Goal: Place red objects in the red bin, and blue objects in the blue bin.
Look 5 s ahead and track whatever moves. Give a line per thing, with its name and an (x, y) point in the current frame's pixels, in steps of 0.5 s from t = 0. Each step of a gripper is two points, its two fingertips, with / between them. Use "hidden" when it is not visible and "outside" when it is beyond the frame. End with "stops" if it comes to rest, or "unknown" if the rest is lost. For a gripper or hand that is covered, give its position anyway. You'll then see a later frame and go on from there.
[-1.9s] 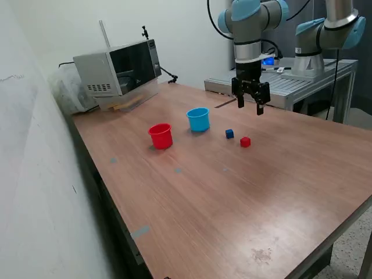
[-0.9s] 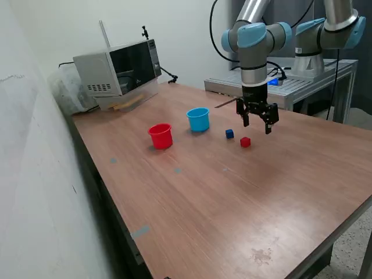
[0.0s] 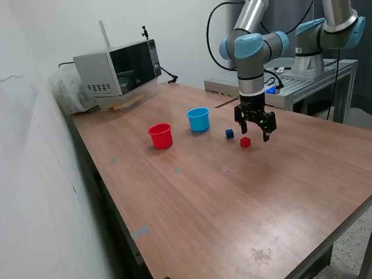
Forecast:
red cube: (245, 142) (245, 142) (245, 142) (245, 142) (245, 142) (245, 142) (245, 142) (246, 142) (246, 142) (236, 135) (219, 124)
gripper: (246, 133)/(266, 140) (243, 136)/(263, 144) (238, 137)/(257, 144) (235, 136)/(254, 143) (235, 136)/(254, 143) (236, 136)/(255, 143) (236, 137)/(255, 143) (237, 137)/(256, 144) (248, 143)/(248, 143) (248, 143)/(248, 143) (239, 133)/(239, 133)

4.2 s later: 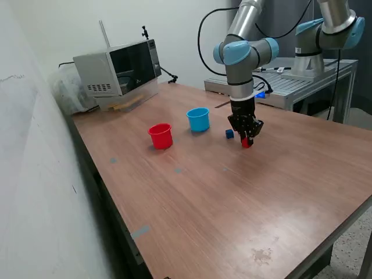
red cube: (246, 142) (230, 131) (213, 119) (172, 110) (160, 115) (160, 119) (160, 120) hidden hidden hidden hidden
gripper: (248, 143)/(248, 143) (247, 142)/(247, 142) (223, 124)/(223, 124) (169, 109)/(169, 109) (160, 116)/(160, 116) (161, 121)/(161, 121) (161, 122)/(161, 122) (159, 115)/(165, 126) (159, 101)/(166, 111) (198, 98)/(207, 105) (231, 105)/(242, 114)

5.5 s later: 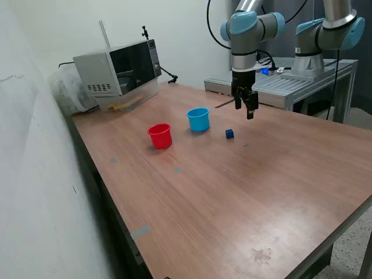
blue cube: (230, 134) (230, 134) (230, 134) (230, 134) (230, 134) (230, 134) (229, 134) (229, 134) (229, 134) (227, 131) (218, 115)
gripper: (239, 110)/(250, 119) (235, 120)/(246, 130) (228, 123)/(238, 133) (226, 125)/(235, 135) (224, 125)/(233, 135) (225, 127)/(234, 137) (224, 127)/(233, 137) (224, 127)/(233, 138) (230, 136)/(230, 136) (229, 135)/(229, 135) (219, 117)/(219, 117)

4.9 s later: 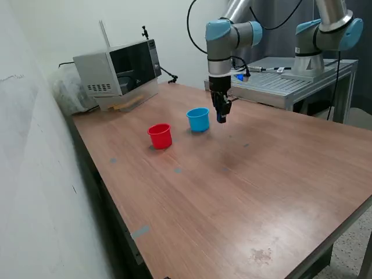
blue cube: (221, 118) (208, 104) (200, 100) (199, 101) hidden hidden hidden hidden hidden hidden hidden
gripper: (221, 121)/(221, 121) (208, 106)/(208, 106) (200, 103)/(200, 103) (200, 103)/(200, 103) (203, 90)/(208, 97) (236, 51)/(248, 55) (284, 12)/(304, 13) (295, 4)/(316, 4) stops

